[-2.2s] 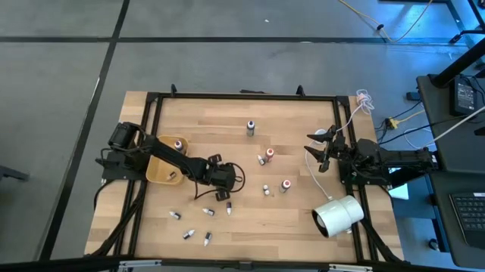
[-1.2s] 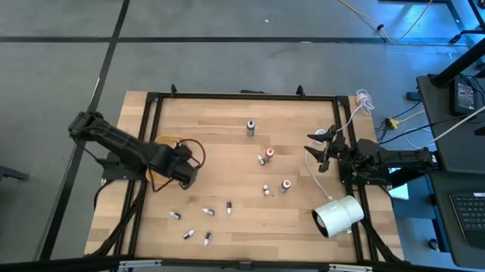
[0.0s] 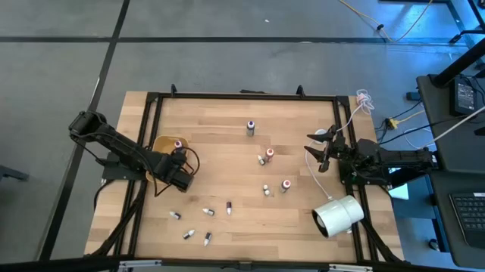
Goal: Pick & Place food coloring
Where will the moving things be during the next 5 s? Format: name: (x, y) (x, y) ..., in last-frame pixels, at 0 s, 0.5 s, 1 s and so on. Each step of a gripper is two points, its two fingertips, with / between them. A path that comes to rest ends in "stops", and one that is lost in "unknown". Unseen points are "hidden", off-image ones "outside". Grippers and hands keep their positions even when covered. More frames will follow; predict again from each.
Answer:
robot's left gripper: (173, 172)/(176, 175) (175, 174)/(180, 179) (193, 163)/(198, 170) (239, 144)/(240, 153) (254, 127)/(255, 137) (252, 113)/(257, 125) (252, 112)/(256, 124) (254, 114)/(257, 126) (251, 119)/(254, 130) stops

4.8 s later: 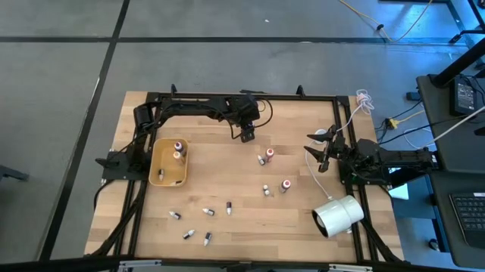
robot's left gripper: (251, 121)/(253, 130) (251, 122)/(253, 131) (251, 124)/(252, 132) (253, 124)/(254, 130) (238, 120)/(240, 127) (195, 133)/(200, 139) (169, 135)/(175, 139) (162, 140)/(169, 143) (166, 144)/(173, 147) stops

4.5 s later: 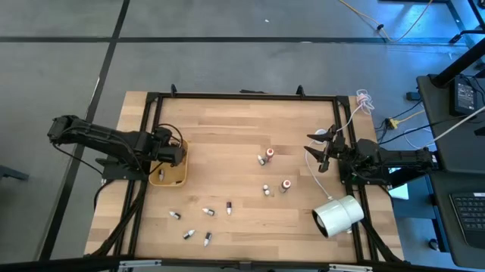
robot's left gripper: (167, 145)/(174, 147) (166, 144)/(174, 147) (166, 145)/(174, 149) (166, 145)/(174, 148) (172, 136)/(181, 140) (224, 141)/(227, 150) (228, 180)/(226, 189) (198, 198)/(196, 209) (182, 208)/(180, 218) (177, 211)/(174, 221) (177, 212)/(175, 221)

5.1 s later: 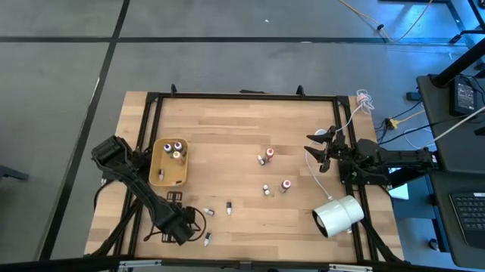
robot's left gripper: (177, 212)/(176, 221) (174, 216)/(173, 218) (174, 186)/(175, 189) (169, 173)/(171, 175) (174, 172)/(176, 175) (173, 171)/(178, 175) (205, 195)/(204, 203) (196, 221)/(198, 229) (188, 231)/(190, 238) stops

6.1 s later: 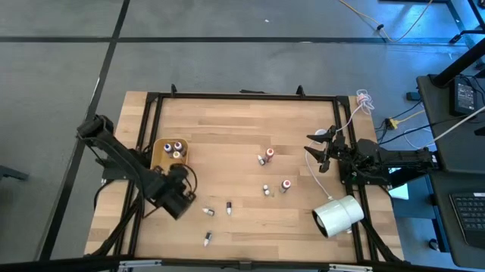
robot's left gripper: (179, 183)/(182, 185) (173, 174)/(176, 176) (174, 175)/(177, 176) (174, 173)/(178, 176) (182, 170)/(186, 175) (213, 200)/(212, 207) (211, 209)/(209, 216) (211, 209)/(210, 216) (211, 209)/(210, 213) (192, 185)/(194, 188) (172, 172)/(175, 174)

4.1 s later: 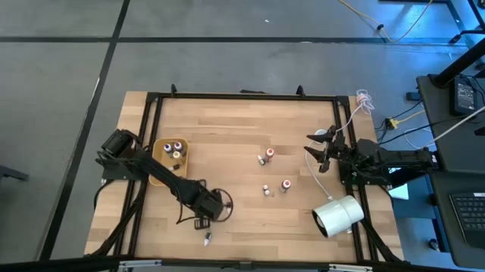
robot's left gripper: (207, 206)/(207, 210) (184, 180)/(186, 183) (168, 173)/(171, 175) (172, 173)/(175, 174) (175, 174)/(178, 176) (174, 174)/(179, 176) (197, 175)/(199, 183) (225, 191)/(221, 198) (238, 198)/(233, 204) (235, 204)/(229, 209) (233, 204)/(227, 209)

